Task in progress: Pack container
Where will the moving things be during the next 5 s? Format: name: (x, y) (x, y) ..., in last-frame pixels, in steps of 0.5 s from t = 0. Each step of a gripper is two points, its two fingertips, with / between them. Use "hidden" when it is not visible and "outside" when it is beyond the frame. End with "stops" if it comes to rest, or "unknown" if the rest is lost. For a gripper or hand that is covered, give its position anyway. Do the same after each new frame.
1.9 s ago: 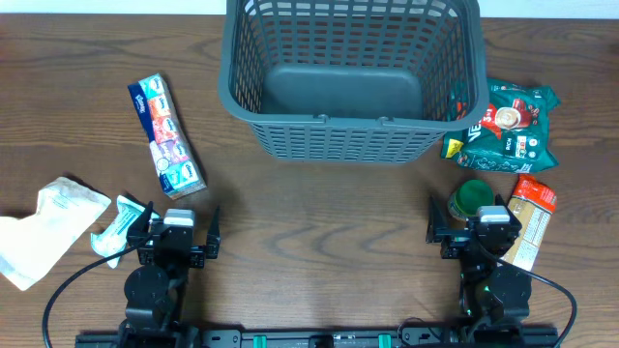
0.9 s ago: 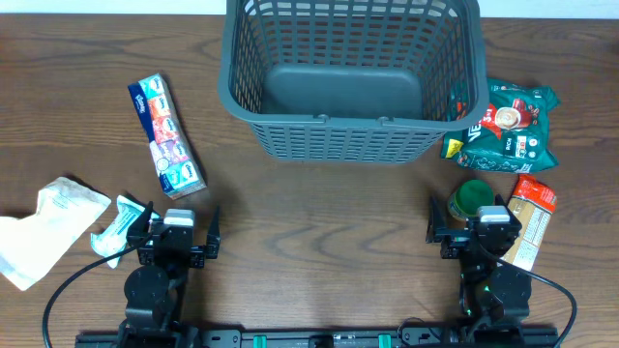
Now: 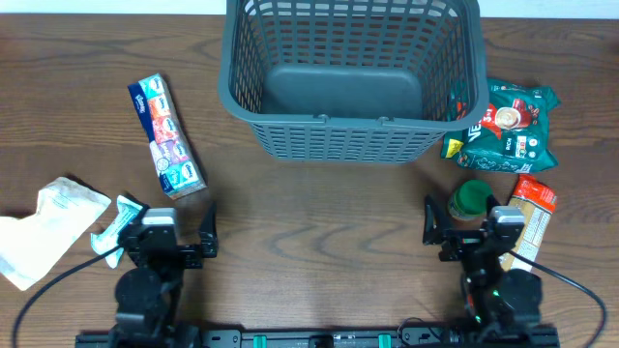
grey plastic basket: (353, 75) (353, 75) (353, 75) (353, 75) (353, 75) (353, 75) (348, 75) (341, 75) (330, 75) (319, 75) (319, 75)
robot's left gripper: (150, 206)/(204, 207) (143, 185)/(202, 187) (149, 175)/(207, 178) (151, 178)/(208, 181) (151, 178)/(208, 181) (151, 180)/(208, 183) (151, 181)/(208, 184) (151, 181)/(208, 184) (151, 181)/(208, 184) (150, 181)/(207, 183) (137, 180)/(196, 178)
robot's right gripper: (434, 198)/(484, 197) (449, 183)/(508, 184) (467, 135)/(531, 139) (530, 62)/(558, 69) (527, 62)/(527, 62) (506, 56)/(506, 56) (487, 52)/(487, 52) (478, 53)/(478, 53) (470, 52)/(470, 52) (465, 62)/(505, 64) (519, 99)/(572, 124)

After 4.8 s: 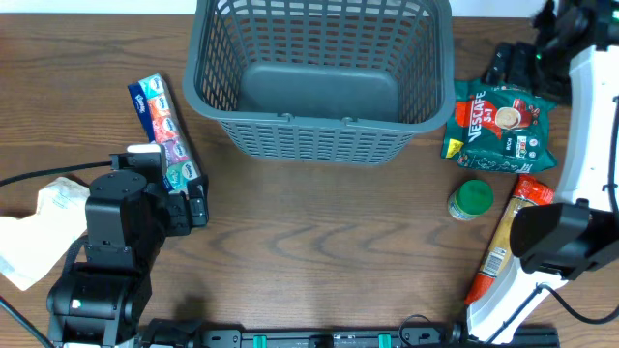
green Nescafe bag: (500, 126) (500, 126) (500, 126) (500, 126) (499, 125) (498, 121) (502, 117) (532, 73) (443, 49) (333, 69) (329, 99)
robot's right gripper: (491, 83)/(544, 98) (553, 93)/(614, 117) (536, 98)/(591, 103) (517, 106)/(562, 109) (501, 116)/(539, 122) (505, 115)/(511, 117) (507, 116)/(507, 116) (592, 40)/(593, 40) (435, 4)/(436, 4) (337, 53)/(337, 53) (320, 106)/(337, 85)

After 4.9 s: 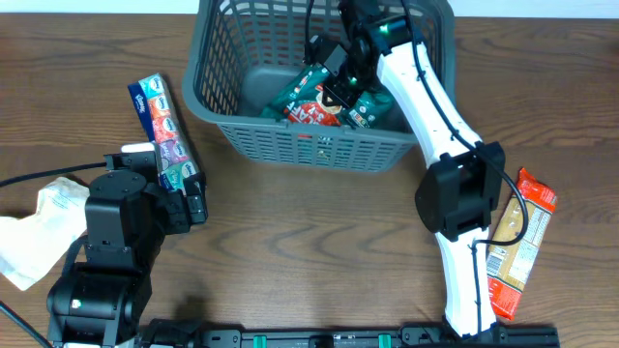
orange spaghetti packet: (513, 244) (513, 244) (513, 244) (513, 244) (513, 244) (513, 244) (513, 244) (510, 242) (508, 236) (527, 210) (572, 115)
robot's right gripper: (327, 100)/(332, 93) (353, 25)/(403, 1) (580, 58)/outside (527, 175)/(576, 218) (504, 217)/(542, 257) (495, 222)/(530, 259) (503, 227)/(541, 262) (501, 223)/(537, 257) (518, 227)/(520, 230) (520, 225)/(522, 227) (611, 85)/(614, 86)

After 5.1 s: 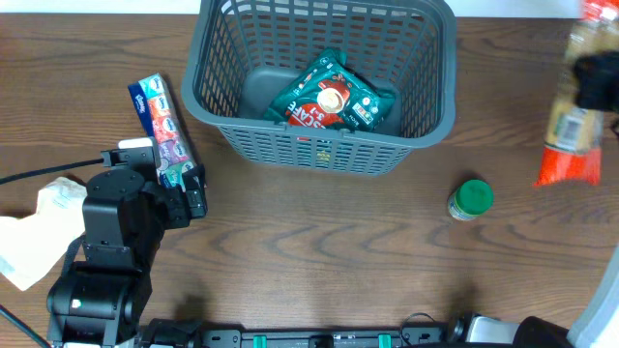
orange spaghetti packet: (582, 89) (426, 24) (339, 81) (337, 92) (335, 104) (335, 108) (335, 108) (334, 104) stops
robot's right gripper: (574, 53)/(577, 53) outside (330, 80)/(331, 78) (317, 94)/(338, 57) (463, 7)/(526, 12) (447, 94)/(507, 105) (459, 170)/(459, 170) (417, 167)/(417, 167) (415, 164)/(415, 164) (418, 158)/(418, 158) (415, 171)/(435, 173)

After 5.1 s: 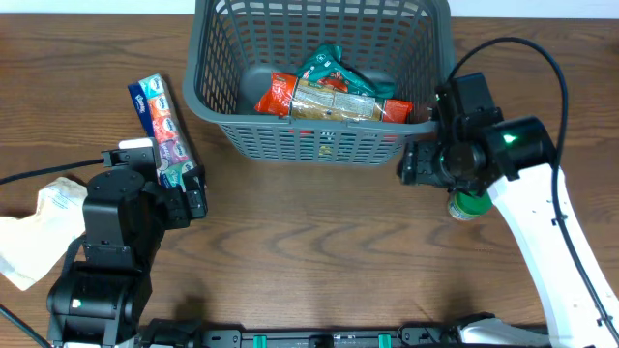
green-lidded jar: (470, 200) (470, 200) (470, 200) (470, 200) (470, 200) (470, 200) (471, 204) (471, 206) hidden (458, 20) hidden
robot's right gripper: (405, 169)/(449, 175) (510, 148)/(554, 190) (493, 170)/(527, 210) (476, 172)/(506, 208) (464, 175)/(493, 208) (454, 193)/(482, 224) (455, 203)/(475, 225) (456, 204)/(475, 225) (472, 173)/(495, 192) (495, 55)/(534, 62) (352, 58)/(381, 30)

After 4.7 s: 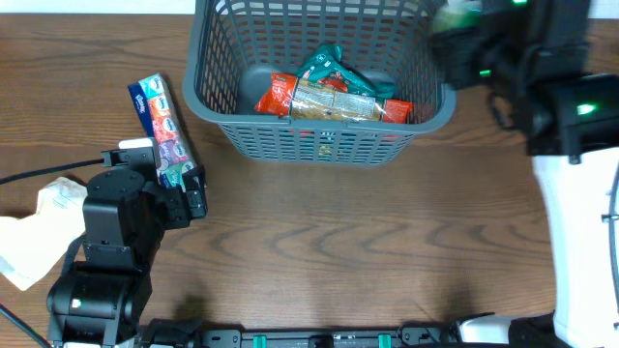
green-lidded jar: (458, 20) hidden (371, 48) (372, 64) (387, 72) stops
multicoloured tissue pack: (166, 136) (166, 136) (166, 136) (166, 136) (166, 136) (166, 136) (166, 136) (167, 137) (172, 139) (175, 132) (172, 87)
robot's left gripper: (134, 174)/(193, 169) (134, 174)/(193, 169) (134, 174)/(193, 169) (134, 174)/(193, 169) (134, 174)/(193, 169) (78, 103)/(141, 74) (115, 120)/(160, 95) (147, 139)/(189, 124) (160, 143)/(201, 130) (178, 137)/(182, 136) (118, 60)/(124, 57)
robot's right gripper: (425, 41)/(465, 28) (338, 76)/(360, 50) (366, 67)/(395, 50) (361, 77)/(404, 60) outside (498, 58)/(555, 78) (475, 96)/(523, 113) (477, 94)/(525, 110) (481, 94)/(529, 110) (486, 96)/(534, 112) (487, 97)/(535, 113)

